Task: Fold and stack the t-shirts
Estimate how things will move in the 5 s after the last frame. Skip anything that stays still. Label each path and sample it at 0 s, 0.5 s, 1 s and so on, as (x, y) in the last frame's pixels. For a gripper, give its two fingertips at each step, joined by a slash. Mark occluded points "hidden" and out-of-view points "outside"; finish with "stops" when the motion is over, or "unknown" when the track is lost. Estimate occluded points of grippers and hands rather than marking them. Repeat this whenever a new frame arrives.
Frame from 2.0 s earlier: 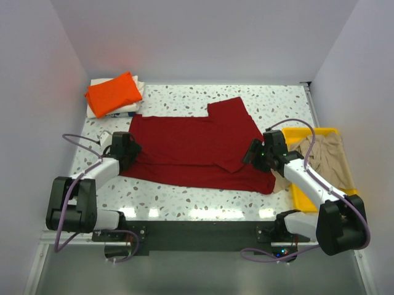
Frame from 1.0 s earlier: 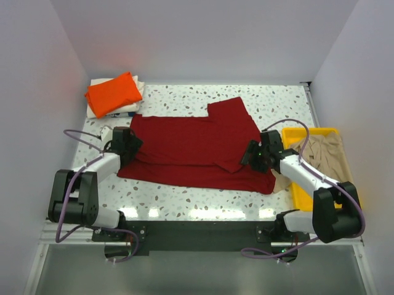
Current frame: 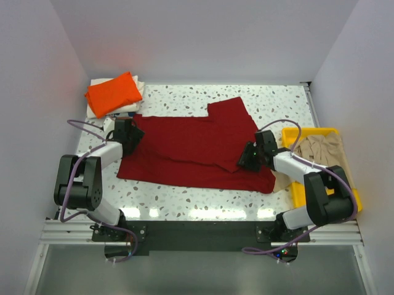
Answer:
robot's left gripper: (133, 146)/(141, 134) (129, 142)/(137, 130) (129, 157)/(137, 145) (128, 162)/(137, 151) (119, 178)/(126, 164) (114, 187)/(122, 172) (124, 125)/(134, 113) (133, 122)/(142, 115) (136, 121)/(142, 116) (135, 121)/(137, 119) (136, 121)/(136, 121)
robot's right gripper: (237, 164)/(243, 167) (236, 161)/(236, 162) (227, 142)/(232, 144) (232, 144)/(241, 148) (237, 167)/(247, 172) (244, 178)/(254, 183) (231, 118)/(242, 122) (227, 115)/(237, 119) (227, 116)/(237, 120) (236, 111)/(246, 115) (237, 110)/(247, 114)

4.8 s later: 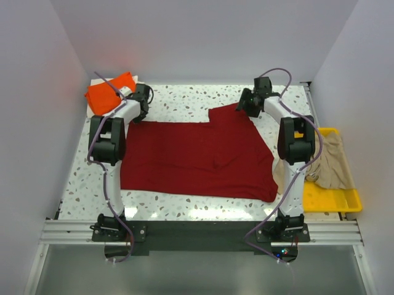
robot's left gripper: (136, 120)/(136, 120) (137, 123)/(137, 123) (138, 123)/(138, 123) (136, 122)/(136, 122) (132, 116)/(133, 115) (134, 117)/(138, 113) (137, 116)/(141, 113) (138, 116)/(139, 116) (138, 114)/(138, 114) (137, 114)/(137, 114) (133, 120)/(133, 120)
robot's right gripper: (236, 110)/(246, 114) (240, 110)/(249, 114) (237, 111)/(243, 112) (243, 112)/(243, 112) (249, 98)/(249, 98) (247, 102)/(247, 102) (247, 104)/(247, 104) (248, 106)/(248, 106) (248, 106)/(249, 107) (254, 111)/(254, 111) (259, 123)/(259, 123)

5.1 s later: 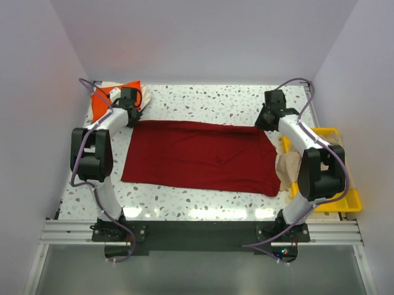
dark red t-shirt: (201, 157) (200, 156) (198, 154) (198, 154) (198, 154) (198, 154) (196, 154) (195, 154) (195, 154) (194, 159) (193, 164)
robot's left gripper: (134, 120)/(134, 120) (137, 113)/(137, 113) (138, 107)/(138, 107) (142, 111)/(142, 111) (142, 114)/(142, 114) (135, 110)/(135, 110) (133, 110)/(138, 106) (146, 123)/(155, 117) (141, 155)/(150, 147) (138, 168)/(146, 159) (135, 137)/(144, 128)
robot's right gripper: (259, 126)/(259, 126) (257, 127)/(257, 127) (253, 127)/(253, 127) (253, 127)/(254, 127) (255, 128)/(255, 128) (255, 128)/(255, 128) (255, 128)/(255, 128) (249, 121)/(261, 127) (239, 165)/(251, 171) (243, 176)/(257, 184) (239, 135)/(253, 143)

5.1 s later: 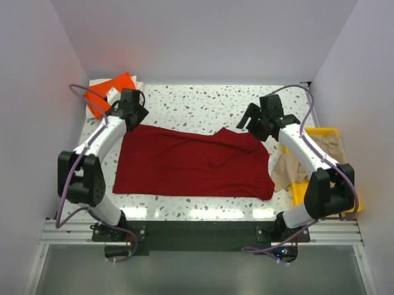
robot's left gripper: (134, 124)/(142, 115) (132, 124)/(139, 118) (131, 126)/(137, 120) (132, 124)/(132, 124) (134, 125)/(134, 125) (135, 125)/(135, 125) (135, 125)/(135, 125) (132, 122)/(132, 122) (126, 124)/(126, 124) (124, 133)/(124, 133) (121, 140)/(121, 140)
robot's right gripper: (238, 127)/(252, 135) (235, 125)/(248, 133) (236, 124)/(249, 132) (237, 126)/(250, 133) (245, 129)/(257, 134) (249, 139)/(260, 144) (254, 140)/(254, 140) (256, 119)/(256, 119) (260, 116)/(260, 116) (263, 130)/(263, 130) (261, 144)/(261, 144)

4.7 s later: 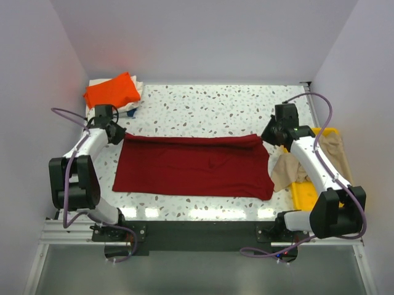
robot's left gripper: (123, 137)/(123, 137) (121, 144)/(121, 144) (121, 150)/(121, 150) (121, 164)/(124, 161) (119, 161)/(125, 153) (119, 155)/(126, 148) (120, 154)/(127, 147) (120, 154)/(127, 147) (120, 154)/(128, 147) (122, 154)/(129, 148) (134, 155)/(141, 150)
robot's right gripper: (262, 138)/(262, 138) (260, 148)/(260, 148) (261, 148)/(261, 148) (258, 165)/(261, 166) (246, 152)/(254, 155) (225, 150)/(233, 152) (227, 153)/(227, 153) (217, 167)/(217, 167) (212, 176)/(212, 176) (204, 179)/(215, 177) (224, 167)/(228, 167)

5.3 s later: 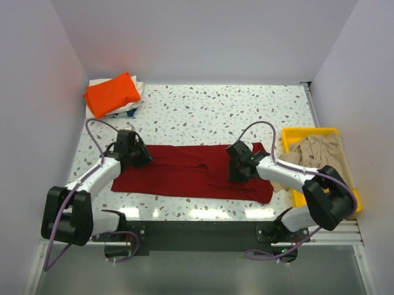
dark red t-shirt: (193, 172) (196, 157) (205, 151) (210, 151) (211, 152) (213, 150) stops
robot's left gripper: (147, 161)/(153, 159) (167, 168)/(170, 167) (201, 174)/(205, 173) (202, 166)/(209, 167) (189, 182)/(194, 183) (196, 183)/(205, 184) (178, 155)/(189, 153) (178, 151)/(189, 149) (189, 130)/(196, 129) (189, 126)/(190, 126) (189, 126)/(190, 126)
robot's right gripper: (230, 179)/(236, 179) (227, 149)/(233, 150) (222, 112)/(229, 113) (222, 109)/(234, 110) (227, 116)/(234, 117) (221, 109)/(231, 110) (224, 113)/(232, 114) (204, 182)/(213, 179) (202, 187)/(210, 185) (198, 200)/(205, 196) (194, 204)/(200, 200)

